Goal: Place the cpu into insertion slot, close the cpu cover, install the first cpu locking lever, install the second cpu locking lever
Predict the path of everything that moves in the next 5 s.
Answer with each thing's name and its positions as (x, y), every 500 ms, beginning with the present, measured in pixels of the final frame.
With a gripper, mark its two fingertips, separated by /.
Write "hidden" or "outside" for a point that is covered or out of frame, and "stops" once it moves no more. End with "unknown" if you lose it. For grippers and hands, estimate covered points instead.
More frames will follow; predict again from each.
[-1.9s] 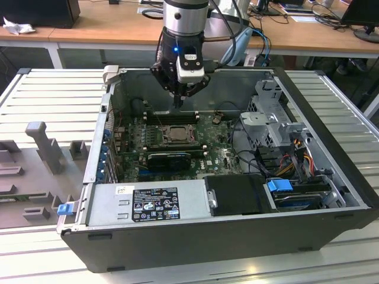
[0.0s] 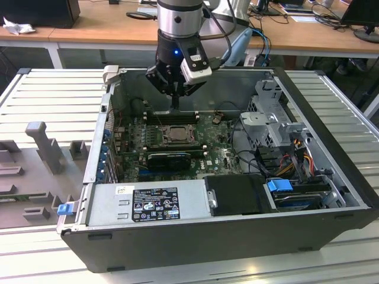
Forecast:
gripper: (175, 108)/(175, 108) (173, 109)/(173, 109) (172, 109)/(172, 109) (171, 109)/(171, 109) (171, 109)/(171, 109) (171, 109)/(170, 109) (170, 109)/(170, 109) (170, 110)/(169, 110) (167, 111)/(167, 111) (167, 113)/(166, 113) (158, 115)/(158, 115)

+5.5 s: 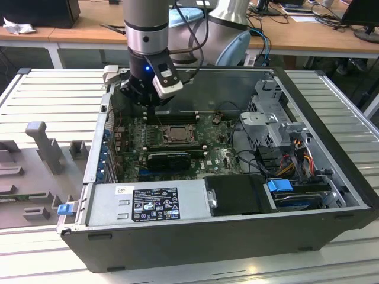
metal CPU locking lever: (158, 119) (158, 119) (158, 119) (159, 119) (160, 118) (163, 118) (169, 119) (175, 121) stops
gripper: (152, 118)/(152, 118) (148, 118)/(148, 118) (148, 115)/(147, 115) (148, 113)/(147, 113) (150, 113)/(150, 113) (158, 112)/(158, 112) (170, 113)/(170, 113) (176, 114)/(176, 114) (176, 116)/(175, 116) (178, 117)/(178, 117) (180, 118)/(180, 118)

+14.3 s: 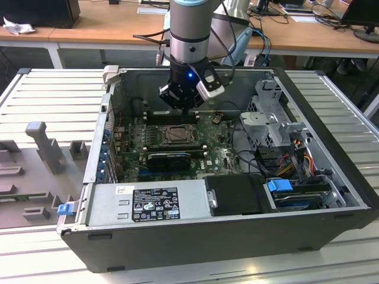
gripper: (185, 119)/(184, 119) (185, 119)/(184, 119) (185, 120)/(184, 120) (185, 120)/(184, 120) (185, 120)/(185, 120) (185, 121)/(185, 121) (185, 121)/(185, 121) (185, 121)/(185, 121) (185, 123)/(185, 123) (185, 129)/(184, 129) (185, 134)/(184, 134)

